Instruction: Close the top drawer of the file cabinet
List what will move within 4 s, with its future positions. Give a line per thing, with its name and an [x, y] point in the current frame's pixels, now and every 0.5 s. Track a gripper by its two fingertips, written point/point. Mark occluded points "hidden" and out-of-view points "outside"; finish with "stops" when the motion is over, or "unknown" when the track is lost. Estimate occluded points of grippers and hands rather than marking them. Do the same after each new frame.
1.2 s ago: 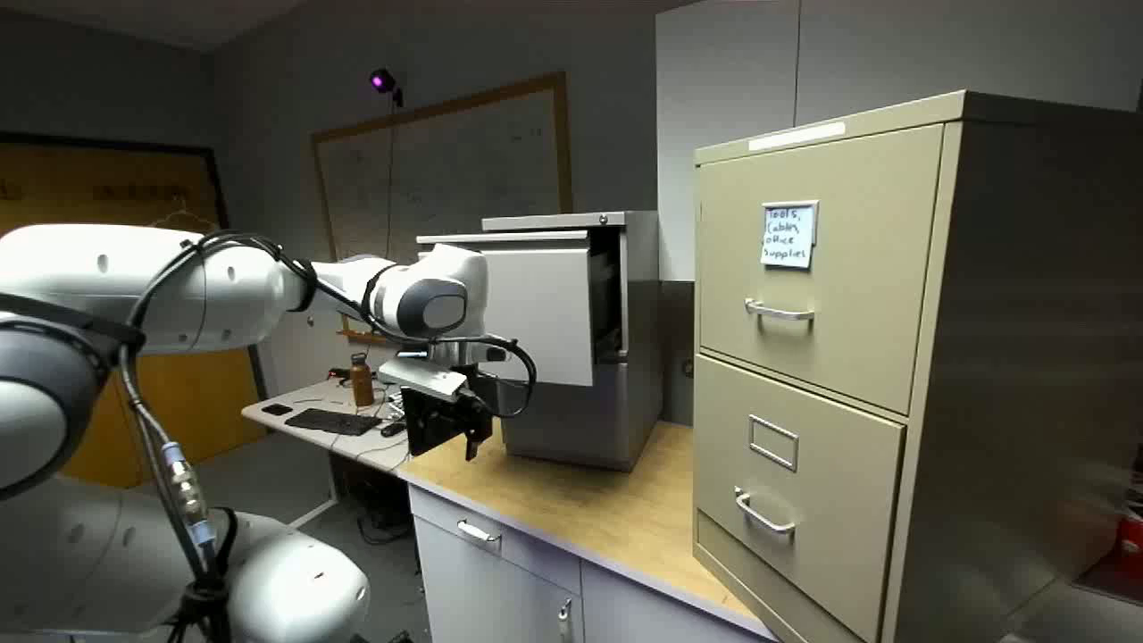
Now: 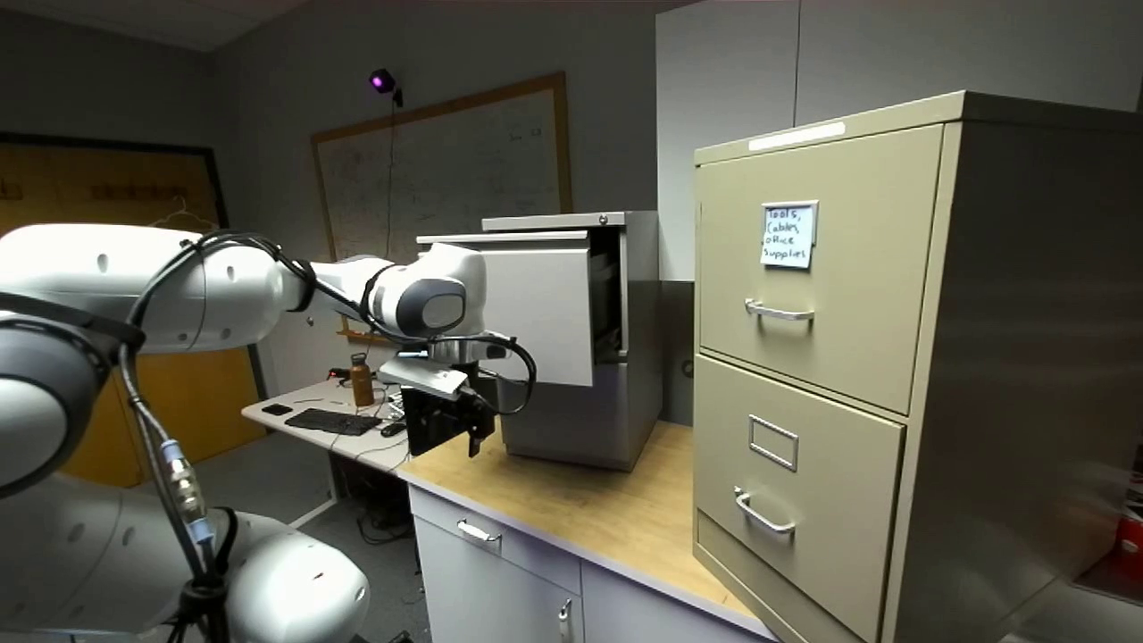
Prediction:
grey file cabinet drawer: [527, 307] [527, 307] [527, 307] [527, 307] [535, 303] [545, 298] [552, 295] [559, 293] [563, 291]
gripper: [473, 453]/[434, 438] [483, 427]/[444, 416] [490, 371]/[471, 369] [492, 317]/[490, 317] [493, 303]/[492, 303] [499, 301]/[498, 300] [514, 293]/[513, 293] [515, 276]/[514, 276] [515, 275]/[515, 275]

